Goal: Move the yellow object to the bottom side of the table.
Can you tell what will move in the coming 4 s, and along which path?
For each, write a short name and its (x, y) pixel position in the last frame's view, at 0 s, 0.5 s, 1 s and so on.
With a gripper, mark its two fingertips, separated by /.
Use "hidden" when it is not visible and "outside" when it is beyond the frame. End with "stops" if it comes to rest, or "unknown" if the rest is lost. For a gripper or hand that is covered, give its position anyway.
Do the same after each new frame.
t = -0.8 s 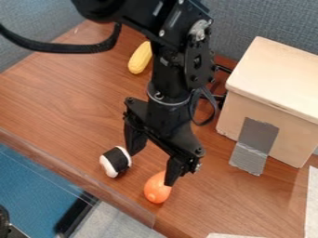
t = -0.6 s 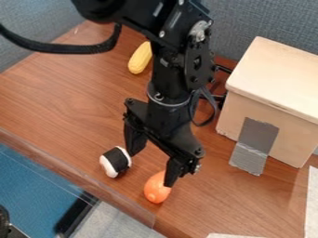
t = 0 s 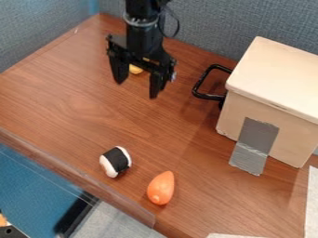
yellow toy corn cob: (141, 57) (141, 57) (141, 57) (143, 58) (139, 55) (123, 71) (99, 95) (82, 111) (73, 126)
black robot gripper: (120, 83)/(154, 98) (121, 49)/(151, 59) (119, 52)/(147, 61) (126, 65)/(149, 72) (125, 65)/(145, 71) (108, 83)/(129, 89) (81, 110)/(103, 117) (61, 124)/(86, 134) (50, 136)/(77, 148)

